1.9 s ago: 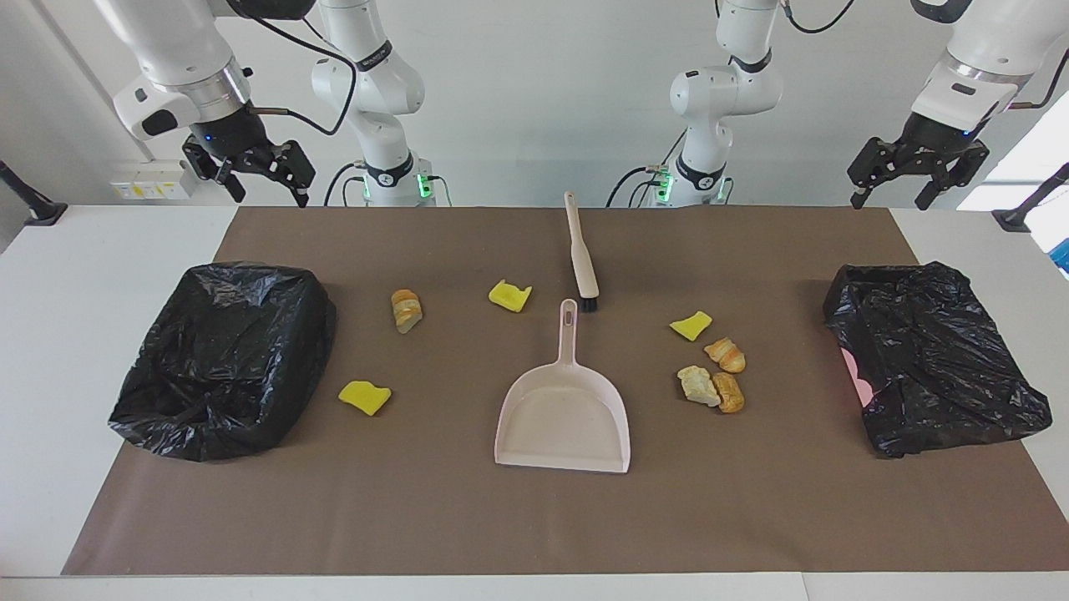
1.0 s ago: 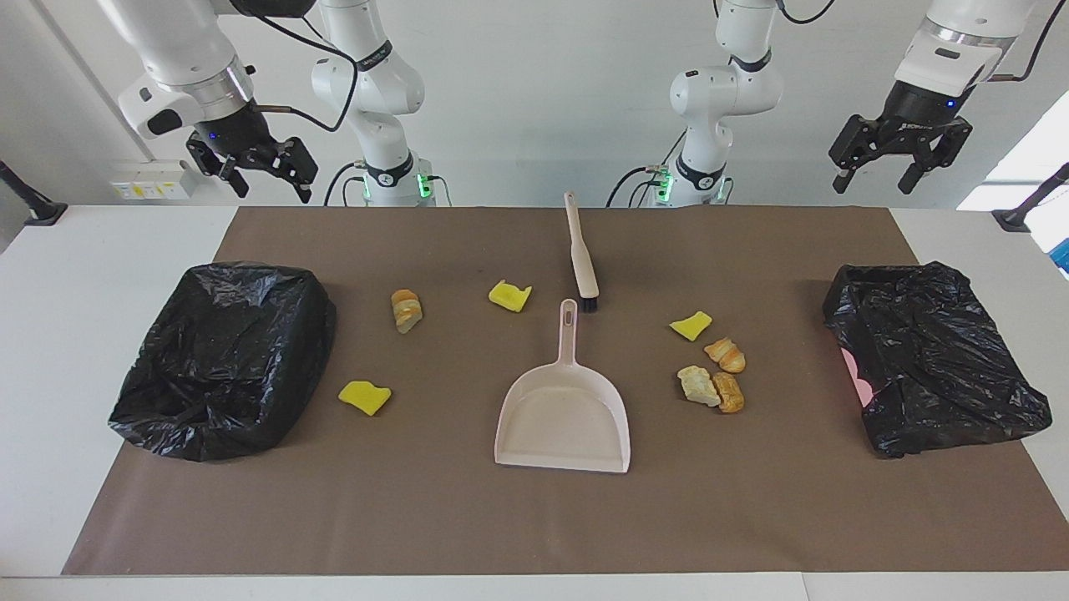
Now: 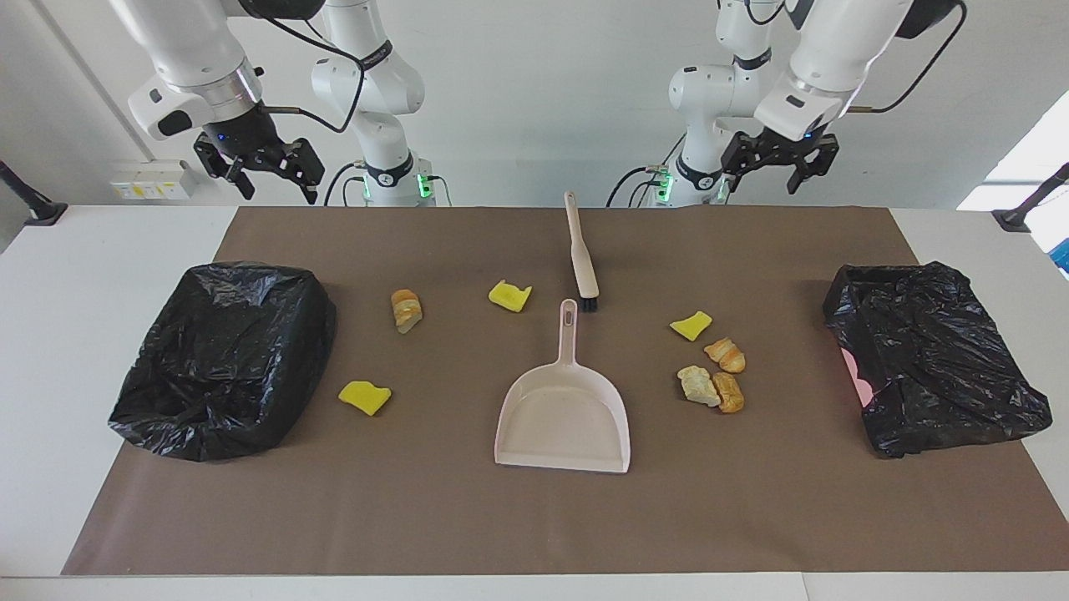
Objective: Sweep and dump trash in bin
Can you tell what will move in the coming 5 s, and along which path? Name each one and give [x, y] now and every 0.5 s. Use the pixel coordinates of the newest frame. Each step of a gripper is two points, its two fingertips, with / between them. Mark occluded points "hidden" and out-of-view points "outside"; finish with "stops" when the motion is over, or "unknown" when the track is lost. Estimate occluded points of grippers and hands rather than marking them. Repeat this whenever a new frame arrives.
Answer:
pink dustpan: [563, 409] [563, 409] [563, 409] [563, 409] [563, 409] [563, 409] [563, 409] [561, 406] [568, 401] [568, 403] [562, 369]
beige hand brush: [581, 255] [581, 255] [581, 255] [581, 255] [585, 255] [599, 254] [660, 248] [743, 268] [817, 304] [790, 332] [759, 343]
robot's left gripper: [729, 191]/[783, 192] [642, 223]/[690, 226] [572, 231]/[614, 234] [554, 227]/[593, 230] [569, 229]/[587, 230] [593, 227]/[604, 227] [653, 212]/[665, 213] [722, 229]/[735, 228] [793, 269]/[805, 267] [777, 296]/[789, 295] [731, 309]/[743, 308]
robot's right gripper: [252, 196]/[311, 201] [265, 213]/[323, 216] [313, 249]/[371, 248] [401, 297]/[456, 298] [484, 331]/[535, 334] [541, 353]/[588, 357] [545, 353]/[588, 356] [557, 345]/[572, 346] [553, 335]/[569, 335] [517, 350]/[530, 342] [501, 346]/[508, 333]

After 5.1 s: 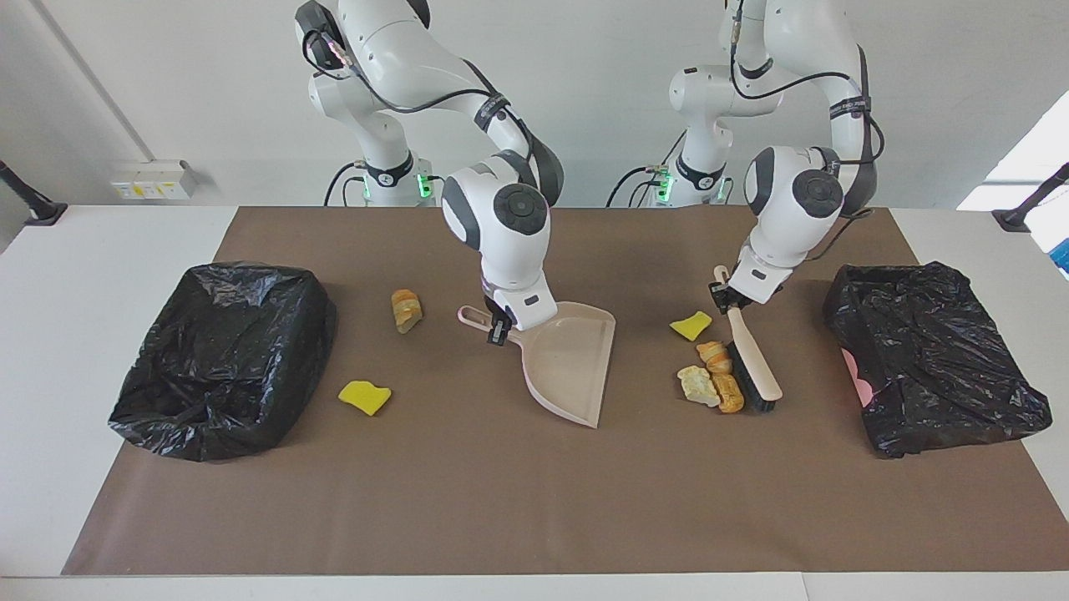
pink dustpan: [560, 356] [555, 334] [558, 331] stops
beige hand brush: [750, 346] [754, 355] [758, 370] [731, 375] [670, 353] [631, 322] [697, 283] [739, 282] [722, 305] [673, 302] [620, 296]
yellow sponge piece: [690, 324] [690, 324] [690, 324] [690, 324] [689, 323] [690, 321] [690, 321] [690, 321] [690, 321] [646, 317] [596, 313]
striped croissant piece: [713, 356] [715, 357] [715, 357] [708, 354] [700, 349] [698, 349] [698, 349] [698, 349] [697, 349] [649, 347] [595, 346]
pale bread piece: [697, 386] [697, 386] [697, 386] [681, 381] [625, 356] [580, 332] [581, 332] [581, 332] [581, 332] [567, 329] [550, 324]
golden brown bread roll: [728, 392] [728, 392] [728, 392] [708, 390] [646, 370] [595, 349] [596, 351] [596, 351] [596, 351] [579, 348] [559, 346]
robot's left gripper: [724, 312]/[736, 310] [727, 320]/[739, 319] [743, 331]/[755, 331] [714, 334]/[726, 335] [658, 316]/[670, 317] [613, 285]/[625, 287] [681, 242]/[693, 241] [719, 248]/[731, 245] [702, 274]/[713, 272] [657, 279]/[668, 278] [611, 268]/[622, 269]

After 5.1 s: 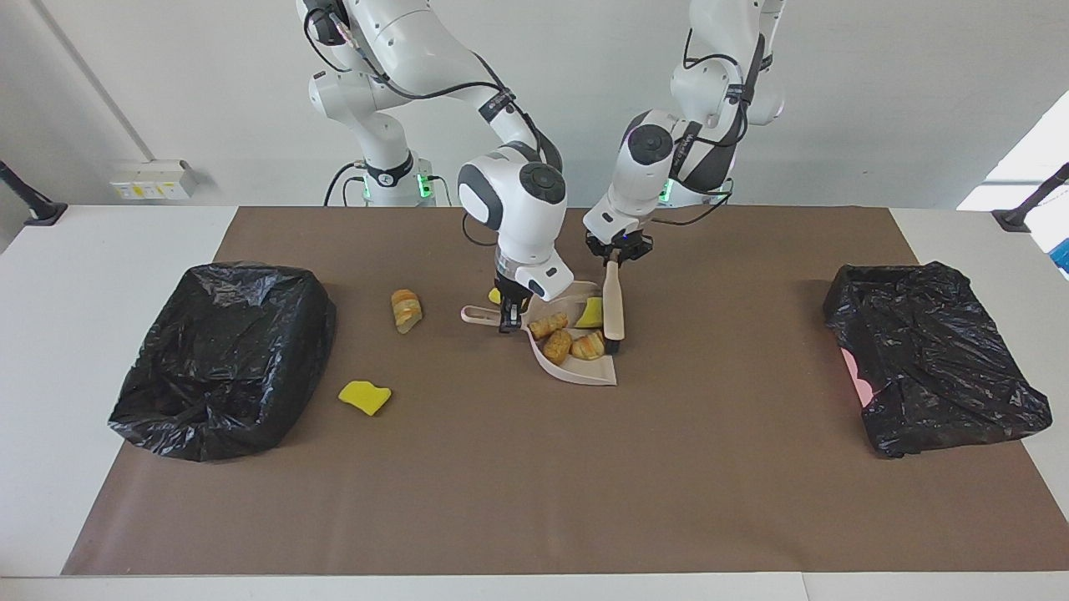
pink dustpan: [563, 331] [563, 331] [541, 328] [494, 320] [426, 311] [350, 303] [274, 299] [198, 305] [168, 314] [160, 318] [143, 303]
beige hand brush: [613, 296] [597, 292] [624, 278] [612, 260] [578, 252] [566, 259] stops
yellow sponge piece: [590, 312] [572, 311] [554, 308] [509, 300] [443, 290] [371, 281] [298, 280] [227, 287] [212, 300] [236, 314] [254, 314]
striped croissant piece: [588, 346] [577, 341] [561, 341] [519, 336] [455, 327] [382, 318] [306, 315] [228, 324] [211, 340] [228, 359] [233, 364]
pale bread piece: [548, 324] [543, 317] [524, 313] [477, 308] [406, 303] [330, 296] [254, 290] [178, 290] [168, 299] [208, 320] [256, 338]
golden brown bread roll: [556, 346] [552, 342] [532, 339] [485, 336] [415, 331] [339, 324] [260, 319] [178, 320] [160, 330] [189, 343] [222, 343]
robot's left gripper: [604, 265]/[615, 266] [589, 259]/[600, 261] [615, 252]/[627, 253] [598, 219]/[610, 219] [555, 220]/[566, 219] [550, 232]/[561, 231] [551, 231]/[561, 230] [543, 232]/[571, 231] [567, 255]/[608, 253] [640, 285]/[681, 282] [721, 291]/[763, 289]
robot's right gripper: [503, 332]/[503, 320] [502, 333]/[501, 320] [488, 330]/[488, 317] [429, 322]/[430, 308] [354, 323]/[355, 307] [270, 317]/[271, 301] [189, 305]/[194, 290] [105, 298]/[113, 282] [69, 293]/[79, 278] [65, 289]/[75, 273] [45, 272]/[55, 257]

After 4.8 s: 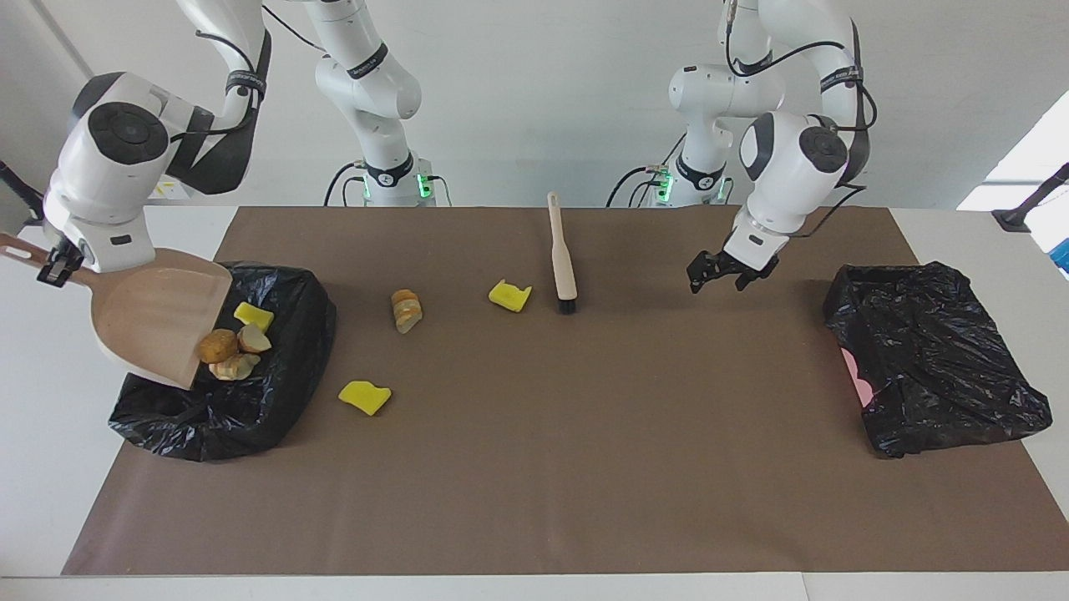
pink dustpan: [150, 311] [130, 290] [148, 286] [216, 305] [287, 334] [365, 360] [441, 376] [504, 388] [548, 402] [558, 414] [558, 416]
robot's left gripper: [696, 291]/[737, 289] [773, 284]/[819, 281] [821, 249]/[873, 245] [813, 232]/[870, 232] [830, 208]/[890, 207] stops
robot's right gripper: [52, 280]/[62, 264] [23, 253]/[34, 237] [44, 250]/[55, 235] [122, 278]/[132, 264] [209, 306]/[221, 293] [294, 314]/[308, 304] [400, 316]/[416, 310] [483, 325]/[498, 322] [545, 340]/[560, 339] [540, 352]/[573, 353] [529, 325]/[575, 326]

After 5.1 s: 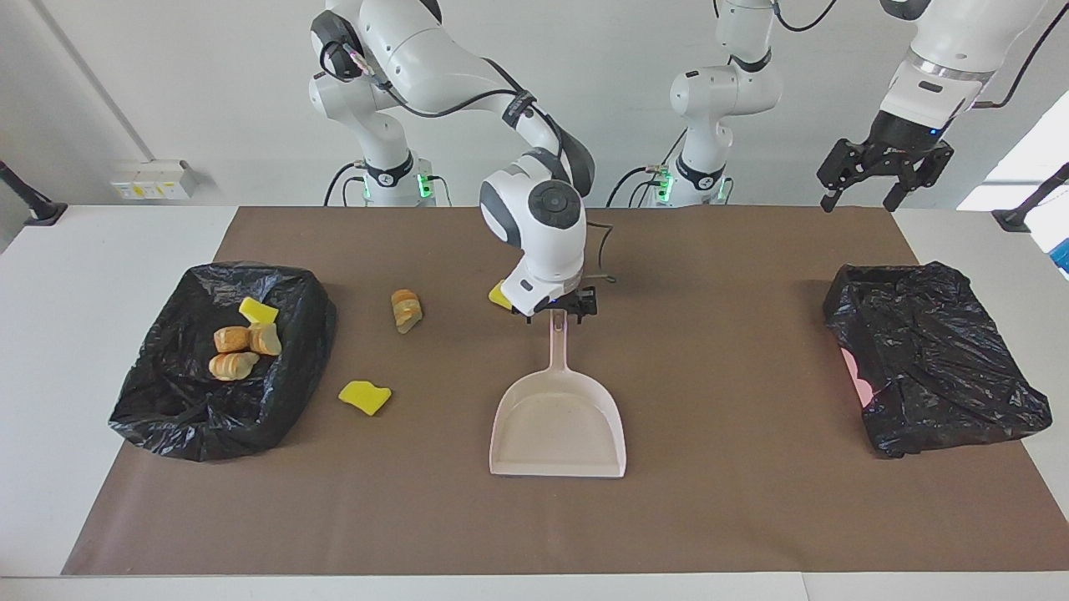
beige hand brush: [563, 257] [563, 257] [563, 257] [563, 257] [559, 257] [522, 252] [446, 275] [401, 317] [352, 348] [341, 363] [383, 352]
yellow sponge piece: [364, 396] [364, 396] [364, 396] [364, 396] [364, 396] [364, 396] [364, 396] [364, 396] [364, 396] [370, 393] [412, 370]
robot's left gripper: [830, 208]/[889, 207] [834, 208]/[892, 207] [834, 208]/[892, 207] [828, 207]/[885, 206] [828, 209]/[885, 208] [817, 243]/[874, 242] [727, 294]/[783, 295] [611, 327]/[662, 330] [543, 327]/[590, 333] [533, 333]/[578, 339] [550, 339]/[567, 341]
robot's right gripper: [531, 318]/[577, 319] [541, 266]/[584, 264] [533, 236]/[572, 232] [539, 223]/[567, 221] [552, 225]/[563, 224] [519, 212]/[530, 212] [448, 230]/[460, 233] [399, 265]/[411, 267] [344, 302]/[358, 303] [329, 314]/[343, 315] [355, 310]/[367, 306]

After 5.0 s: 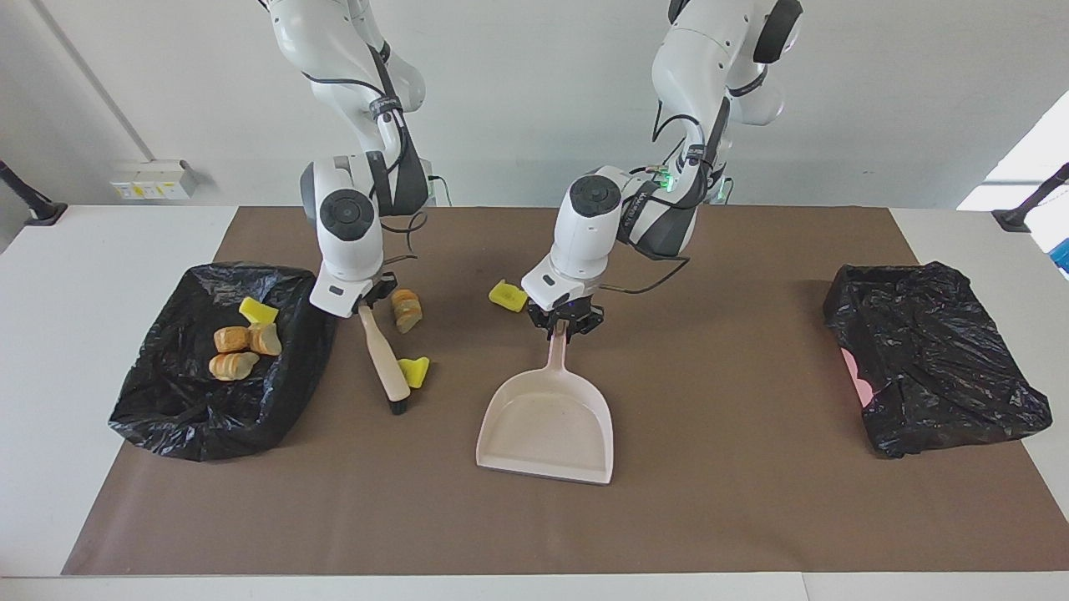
pink dustpan: [546, 419] [574, 415] [620, 356] [615, 311] [600, 296] [596, 296] [596, 296] [596, 296] [596, 296] [598, 299] [623, 311]
beige hand brush: [382, 352] [429, 328] [459, 309] [407, 307] [355, 298] [361, 285] [403, 285] [453, 292] [536, 293] [568, 284] [536, 262]
yellow sponge piece: [509, 296] [510, 296] [511, 296] [511, 296] [511, 296] [511, 296] [511, 296] [511, 296] [554, 282] [587, 274] [601, 289]
yellow sponge piece: [411, 371] [463, 329] [495, 308] [496, 312] [496, 312] [496, 312] [496, 312] [499, 311] [568, 297] [611, 291] [635, 299]
tapered croissant piece: [406, 309] [406, 309] [406, 309] [406, 309] [406, 309] [406, 309] [424, 310] [470, 317] [552, 317] [601, 314] [628, 326]
robot's left gripper: [550, 339]/[567, 341] [607, 337]/[622, 344] [690, 294]/[701, 307] [694, 273]/[701, 286] [672, 265]/[677, 277] [666, 265]/[671, 278] [665, 265]/[670, 277] [665, 265]/[670, 277] [666, 265]/[671, 277] [667, 265]/[672, 277] [689, 266]/[698, 278]
robot's right gripper: [355, 310]/[367, 306] [387, 298]/[396, 290] [409, 285]/[417, 276] [371, 268]/[382, 262] [339, 253]/[351, 250] [355, 243]/[367, 242] [405, 242]/[416, 243] [459, 253]/[470, 254] [534, 252]/[546, 252] [557, 243]/[569, 240] [521, 218]/[533, 216]

